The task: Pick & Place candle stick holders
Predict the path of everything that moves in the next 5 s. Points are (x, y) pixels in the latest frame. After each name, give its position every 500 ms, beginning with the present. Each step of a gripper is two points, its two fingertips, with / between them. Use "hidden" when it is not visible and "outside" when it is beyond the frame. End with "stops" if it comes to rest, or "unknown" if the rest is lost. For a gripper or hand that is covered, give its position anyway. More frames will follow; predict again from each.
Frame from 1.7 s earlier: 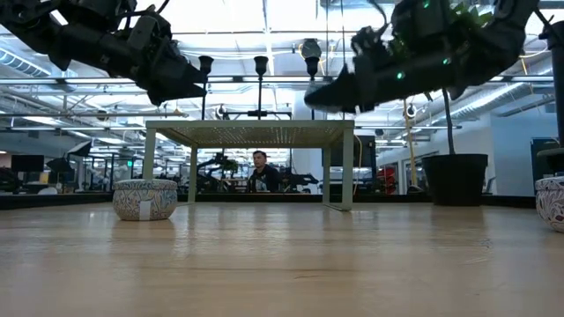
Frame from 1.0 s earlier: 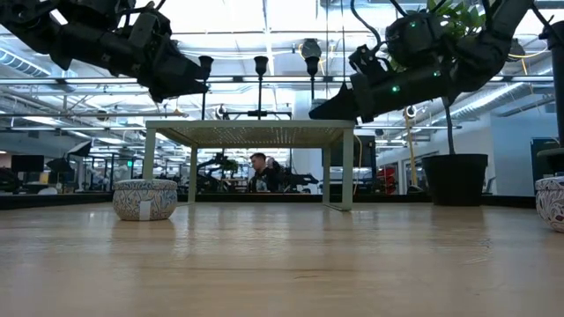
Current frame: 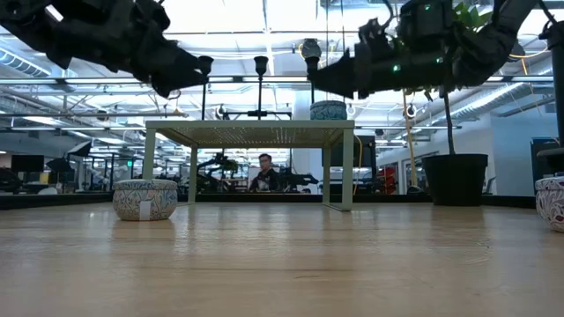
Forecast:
multicolored patterned candle tin: (145, 200) (145, 200) (145, 200) (145, 200) (150, 198) (165, 185) (203, 141) (248, 94) (262, 90) (258, 106) (257, 111)
robot's left gripper: (210, 80)/(204, 67) (187, 88)/(166, 67) (189, 150)/(167, 137) (168, 189)/(142, 187) (168, 211)/(151, 216) (183, 197)/(170, 195) (212, 167)/(208, 156) (271, 90)/(277, 73) (267, 104)/(279, 94) (262, 112)/(275, 103) (261, 113)/(273, 105)
robot's right gripper: (309, 74)/(317, 83) (325, 23)/(321, 41) (339, 10)/(326, 33) (345, 17)/(329, 39) stops

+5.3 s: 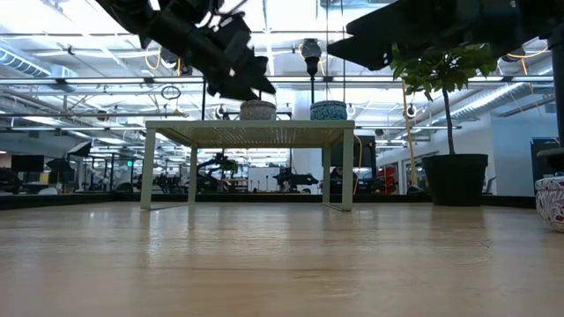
purple and white patterned candle tin: (562, 203) (562, 203) (562, 203) (562, 203) (560, 203) (556, 203) (547, 203) (511, 194) (452, 171) (418, 150) (405, 130)
robot's left gripper: (263, 103)/(275, 94) (242, 51)/(247, 37) (237, 42)/(238, 24) (236, 43)/(239, 21) (237, 40)/(243, 17) (238, 40)/(243, 17) (238, 40)/(243, 17) (278, 72)/(277, 63) (349, 106)/(353, 130) (376, 129)/(379, 170) (396, 104)/(402, 145)
robot's right gripper: (348, 23)/(331, 45) outside/(380, 24) outside/(469, 68) outside/(518, 149) outside/(518, 137) outside/(527, 187) outside/(517, 225) (529, 211)/(474, 211) (445, 177)/(426, 190) (397, 148)/(385, 169) (389, 128)/(379, 158)

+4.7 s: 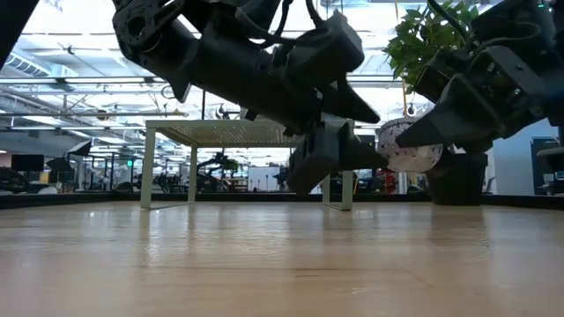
purple and white patterned candle tin: (411, 145) (400, 120) (399, 120) (401, 122) (385, 123) (341, 113) (281, 68) (248, 76) (221, 99) (215, 110) (215, 111)
robot's left gripper: (380, 120)/(386, 163) (398, 106)/(402, 144) (400, 102)/(403, 133) (399, 101)/(403, 130) (388, 100)/(393, 128) (346, 98)/(352, 126) (288, 50)/(292, 72) (238, 62)/(239, 81) (222, 93)/(222, 110) (218, 103)/(216, 125) (219, 92)/(214, 119)
robot's right gripper: (396, 143)/(384, 167) (386, 112)/(374, 148) (381, 112)/(370, 149) (380, 106)/(368, 145) (373, 66)/(358, 111) (371, 36)/(356, 81) (372, 39)/(357, 84) stops

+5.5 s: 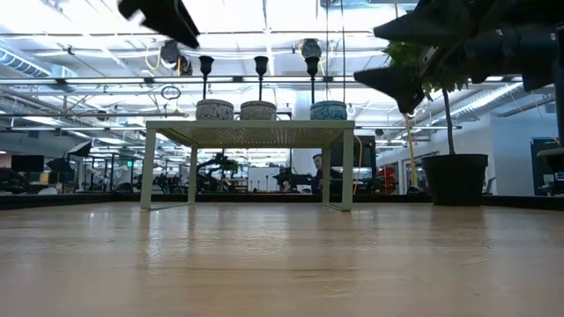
robot's left gripper: (200, 37)/(200, 51) outside outside (166, 0)/(167, 0) (166, 0)/(167, 0) (166, 0)/outside outside (125, 16)/(125, 15) (139, 40)/(139, 40) (146, 53)/(146, 52) (148, 63)/(147, 63)
robot's right gripper: (373, 33)/(357, 75) (343, 38)/(343, 49) (351, 100)/(351, 100) (350, 112)/(350, 112) (342, 117)/(342, 117) (340, 111)/(340, 111) (358, 75)/(358, 75) (401, 31)/(401, 31) (402, 36)/(402, 36) (410, 63)/(410, 63) (424, 72)/(424, 72)

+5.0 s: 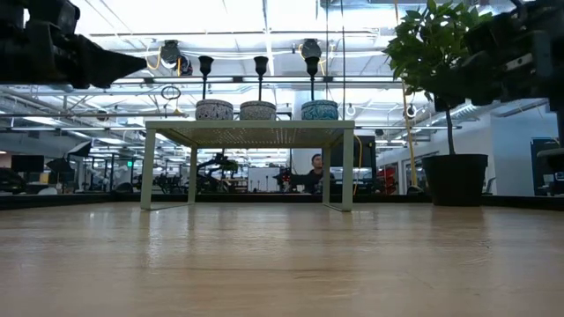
robot's right gripper: (424, 72)/(424, 72) (419, 93)/(419, 93) (421, 123)/(421, 123) (424, 131)/(424, 131) (424, 131)/(424, 131) (427, 128)/(427, 128) (427, 124)/(427, 124) (427, 122)/(427, 122) (430, 101)/(430, 101) (432, 96)/(432, 96) (433, 96)/(433, 96)

